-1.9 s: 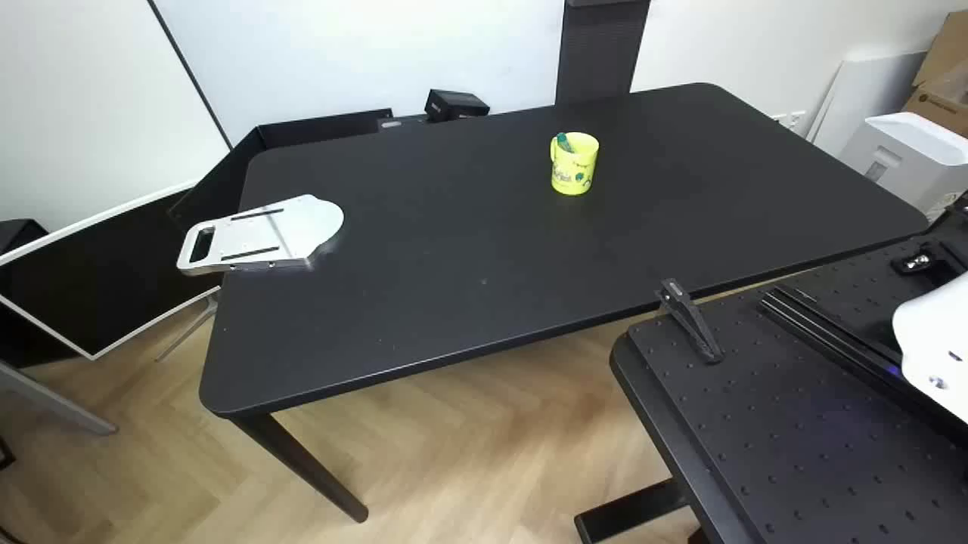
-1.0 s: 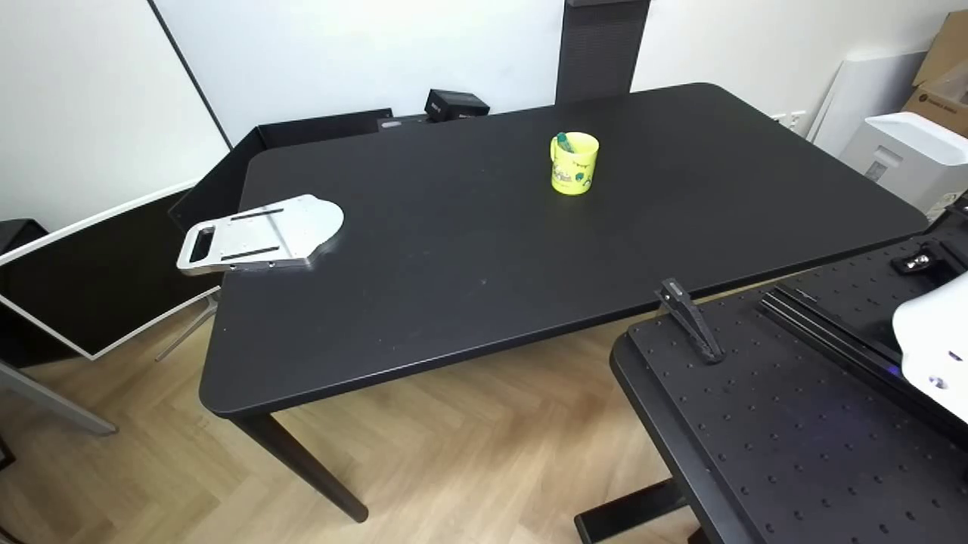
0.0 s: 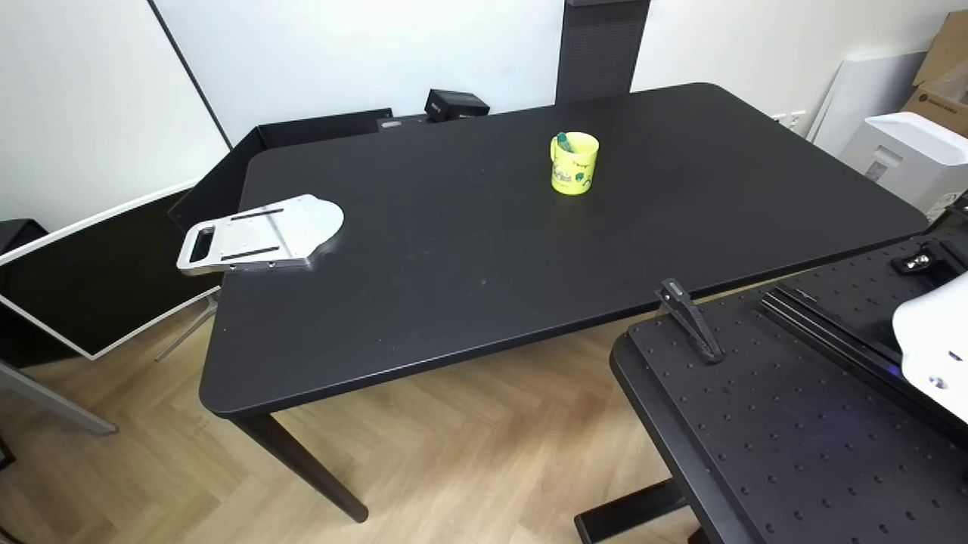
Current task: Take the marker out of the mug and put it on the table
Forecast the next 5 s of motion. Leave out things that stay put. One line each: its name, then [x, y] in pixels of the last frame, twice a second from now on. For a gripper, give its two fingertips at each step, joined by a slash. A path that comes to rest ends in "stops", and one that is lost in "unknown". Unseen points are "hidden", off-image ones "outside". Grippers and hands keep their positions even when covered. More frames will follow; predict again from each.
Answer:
gripper: outside outside outside outside/[655, 13] [646, 18]/[626, 38] [641, 21]/[621, 41] [640, 22]/[621, 42] [621, 36]/[603, 56] [579, 50]/[563, 72] [563, 85]/[549, 107] [564, 109]/[550, 131]

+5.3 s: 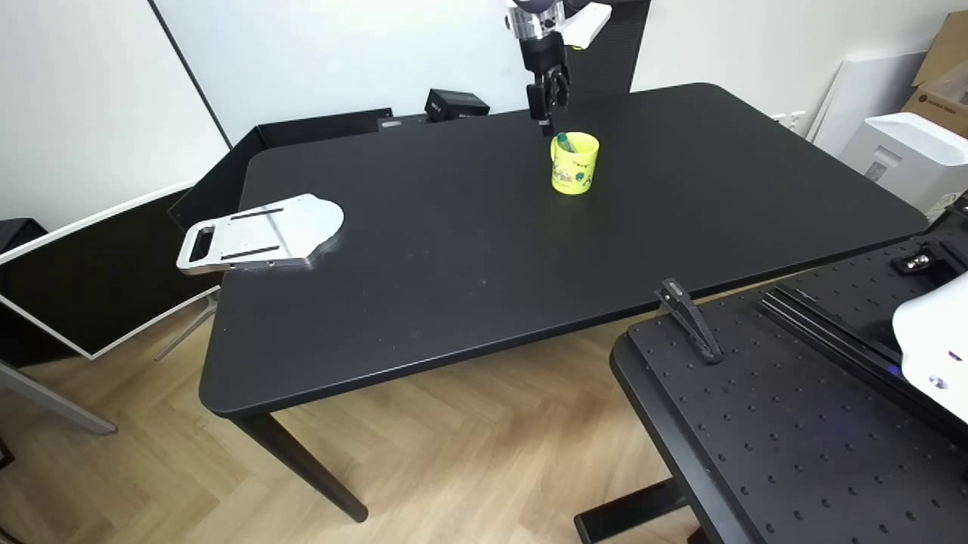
green and white marker: [573, 160] [573, 160] [573, 160] [573, 160] [573, 160] [573, 160] [573, 160] [574, 154] [573, 138] [572, 138] [576, 155]
gripper: [563, 113]/[549, 134] [562, 114]/[548, 135] [561, 115]/[546, 135] [561, 115]/[546, 136] [563, 121]/[548, 141] [563, 132]/[552, 148] [561, 141]/[557, 146] [561, 134]/[557, 140] [562, 117]/[558, 122] [558, 116]/[555, 121] [562, 144]/[560, 149]

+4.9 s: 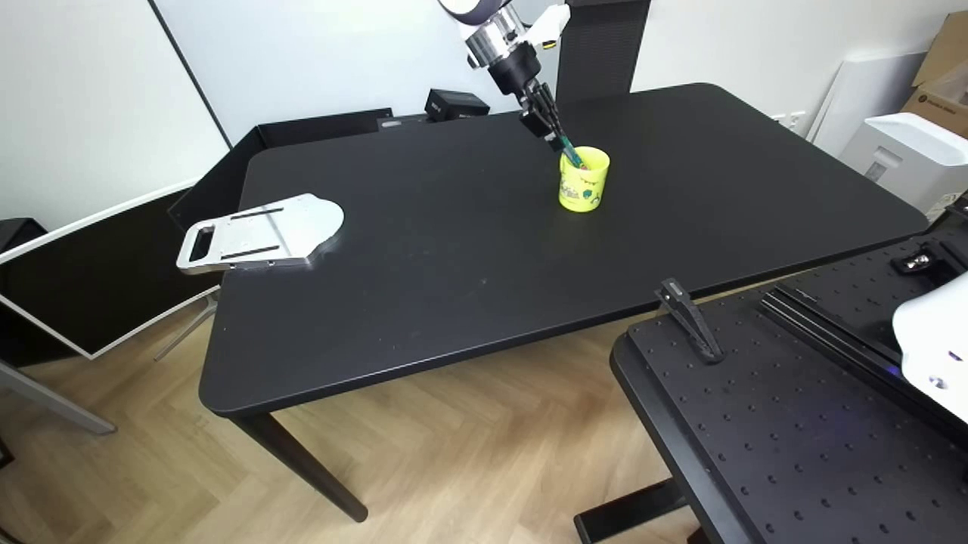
green and white marker: [575, 159] [582, 132] [591, 113] [613, 116] [640, 140] [665, 172] [671, 194] [668, 209] [666, 212] stops
gripper: [560, 143]/[558, 148] [569, 119]/[568, 125] [574, 95]/[572, 101] [594, 99]/[593, 105] [625, 122]/[623, 127] [649, 155]/[647, 161] [665, 186]/[664, 192] [640, 200]/[638, 206] [636, 200]/[629, 215] [639, 164]/[625, 185] [634, 124]/[618, 144]

